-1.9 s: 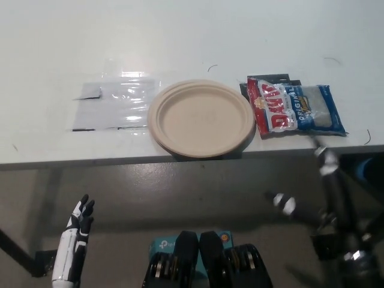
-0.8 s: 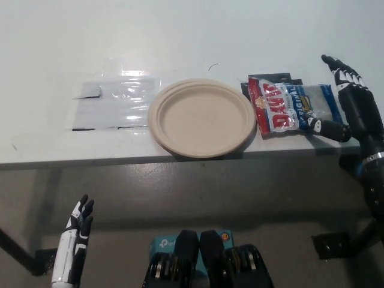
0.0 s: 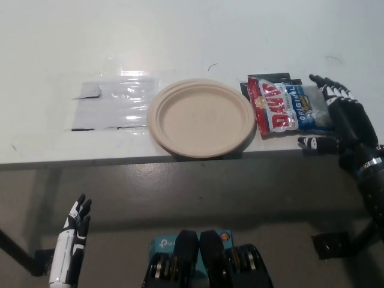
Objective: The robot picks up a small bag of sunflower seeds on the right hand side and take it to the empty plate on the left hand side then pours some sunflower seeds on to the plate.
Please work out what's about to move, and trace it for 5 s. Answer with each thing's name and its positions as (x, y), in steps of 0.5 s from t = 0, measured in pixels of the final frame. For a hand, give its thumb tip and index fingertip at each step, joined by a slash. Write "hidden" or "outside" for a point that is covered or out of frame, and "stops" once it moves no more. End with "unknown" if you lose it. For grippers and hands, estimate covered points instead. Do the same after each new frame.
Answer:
red, white and blue sunflower seed bag: (294, 107) (294, 107) (294, 107) (294, 107) (294, 107) (296, 103) (301, 83) (299, 81) (290, 81) (282, 82) (279, 84)
right robot hand: (299, 140)/(310, 76) (296, 143)/(305, 89) (295, 142)/(305, 85) (297, 138)/(311, 82) (297, 135)/(314, 86) (299, 124)/(313, 86) (313, 96)/(314, 78) (308, 96)/(311, 79) (298, 95)/(302, 79) (290, 94)/(295, 78) (288, 95)/(293, 78)

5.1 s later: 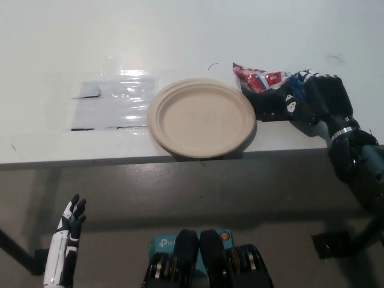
red, white and blue sunflower seed bag: (278, 84) (265, 81) (256, 85) (244, 86) (238, 83) (234, 68) (236, 70) (233, 65) (244, 85) (257, 99) (260, 101)
left robot hand: (83, 216)/(77, 195) (83, 215)/(77, 194) (82, 215)/(76, 194) (82, 215)/(76, 194) (82, 215)/(76, 193) (82, 214)/(76, 193) (82, 210)/(77, 189) stops
right robot hand: (288, 95)/(292, 78) (278, 90)/(281, 74) (269, 93)/(271, 76) (260, 92)/(258, 65) (256, 88)/(251, 67) (251, 76)/(247, 58) (256, 74)/(249, 58) (257, 69)/(250, 52) (263, 83)/(253, 62) (279, 74)/(270, 65) (291, 66)/(289, 51)

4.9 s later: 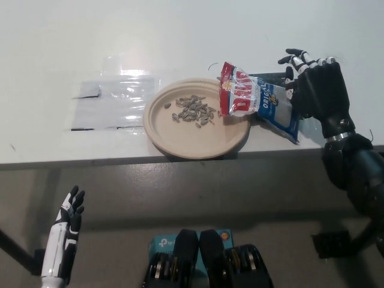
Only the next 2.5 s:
left robot hand: (82, 208)/(76, 187) (82, 210)/(76, 190) (83, 208)/(78, 187) (95, 205)/(91, 185) (101, 214)/(98, 192) (99, 228)/(96, 206)
right robot hand: (289, 68)/(279, 62) (302, 54)/(329, 6) (307, 55)/(373, 0) (267, 164)/(319, 104) (241, 239)/(285, 175) (239, 251)/(282, 190)

